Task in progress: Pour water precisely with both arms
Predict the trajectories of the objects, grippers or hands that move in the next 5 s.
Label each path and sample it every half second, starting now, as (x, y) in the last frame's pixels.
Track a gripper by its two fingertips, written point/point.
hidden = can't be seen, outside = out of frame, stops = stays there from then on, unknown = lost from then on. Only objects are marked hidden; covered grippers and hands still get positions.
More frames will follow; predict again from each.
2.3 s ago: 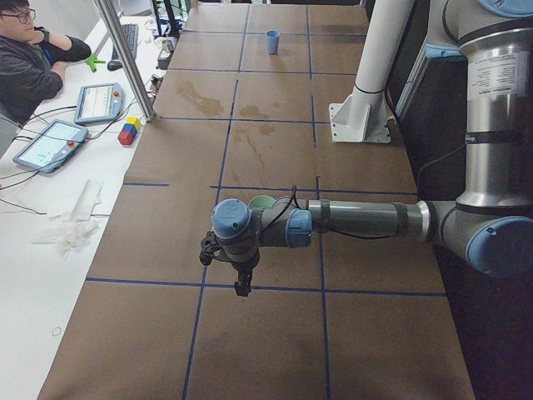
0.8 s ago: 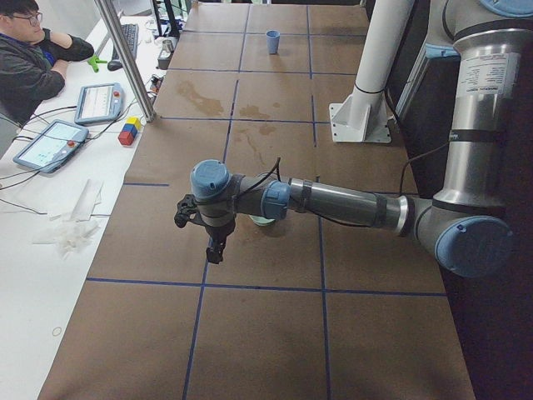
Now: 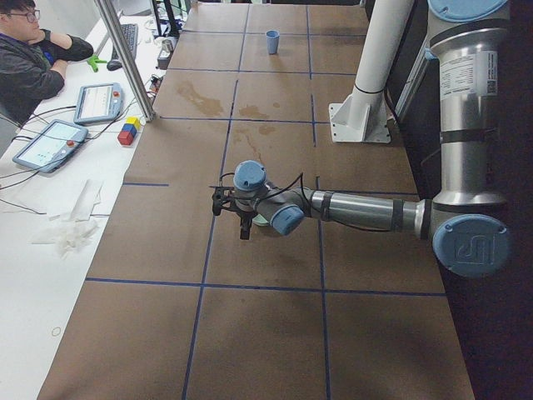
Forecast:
light green bowl: (262, 211) (262, 211) (260, 203) (255, 177) (252, 155) (258, 138) (264, 122) (265, 116) stops
robot's left gripper: (250, 234)/(252, 210) (262, 231)/(263, 211) (265, 226)/(265, 223) (264, 207)/(264, 206) (249, 160)/(249, 160) (255, 132)/(255, 131) (267, 126)/(267, 126) (268, 128)/(267, 124) (262, 128)/(261, 113) (256, 140)/(259, 123) (254, 147)/(257, 130)
robot's right gripper: (270, 5)/outside (270, 5)/outside (270, 5)/outside (270, 5)/outside (270, 5)/outside (270, 5)/outside (270, 5)/outside (270, 5)/outside (268, 4)/outside (268, 8)/(267, 2) (276, 14)/(276, 7)

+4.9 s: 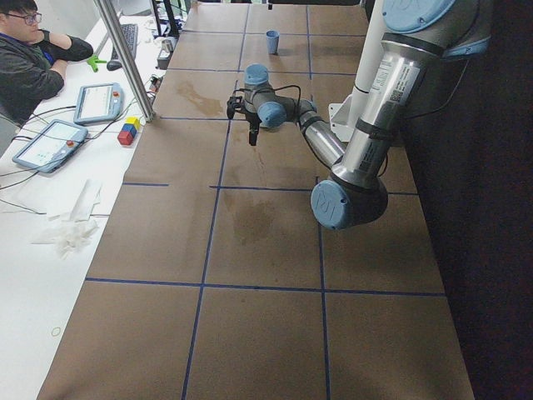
robot's right gripper: (274, 12)/(273, 6) (282, 18)/(282, 11) (285, 25)/(285, 18) (283, 33)/(283, 26) (283, 43)/(283, 35) (281, 49)/(281, 40) (279, 52)/(278, 43) (278, 52)/(277, 43) (276, 51)/(276, 42) (272, 51)/(272, 42) (271, 51)/(271, 41)

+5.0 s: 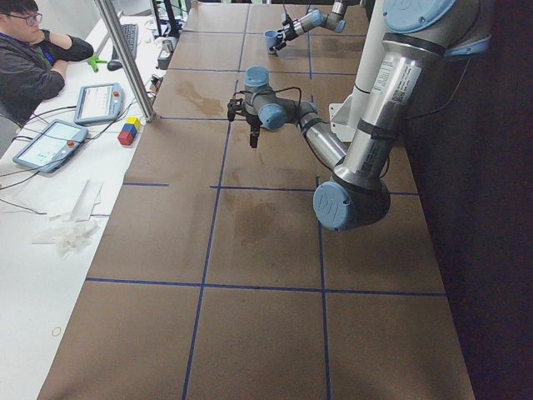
blue cup: (271, 42) (269, 40) (268, 37) (265, 40) (259, 52) (257, 64) (257, 77) hidden hidden hidden hidden
robot's right gripper: (271, 51)/(271, 41) (269, 51)/(269, 44) (267, 48)/(267, 41) (263, 47)/(261, 38) (257, 60)/(254, 51) (253, 77)/(251, 65) (255, 92)/(252, 78) (257, 95)/(254, 80) stops

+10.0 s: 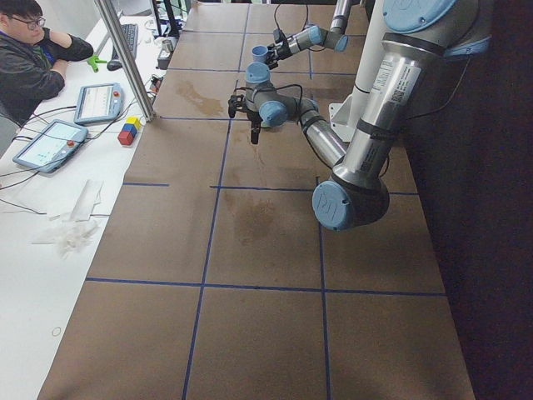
blue cup: (260, 57) (261, 48) (262, 40) (261, 38) (260, 40) (258, 42) stops
robot's right gripper: (258, 69)/(257, 60) (263, 52)/(262, 44) (262, 48)/(261, 40) (257, 51)/(257, 43) (257, 52)/(256, 44) (257, 52)/(256, 44) (257, 52)/(257, 44) (258, 52)/(258, 43) (258, 52)/(258, 42) (262, 53)/(261, 44) (271, 49)/(269, 41)

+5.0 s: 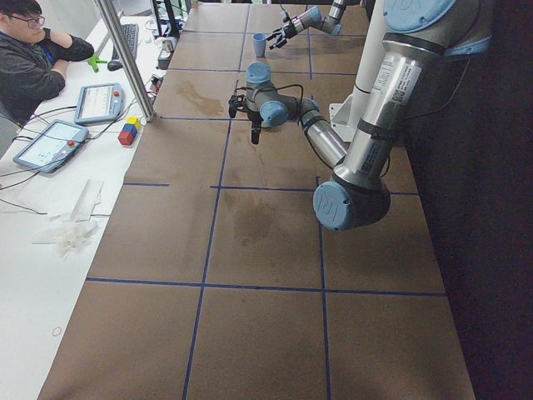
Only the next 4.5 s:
robot's left gripper: (256, 144)/(258, 127) (256, 143)/(258, 126) (257, 142)/(258, 125) (256, 142)/(258, 125) (256, 142)/(258, 124) (256, 141)/(257, 124) (258, 135)/(257, 118) (262, 128)/(260, 112) (267, 126)/(264, 111) (269, 133)/(265, 118)
robot's right gripper: (271, 49)/(269, 41) (279, 38)/(276, 31) (282, 33)/(278, 27) (278, 23)/(275, 17) (271, 12)/(269, 7) (269, 11)/(268, 6) (271, 10)/(270, 6) outside outside outside

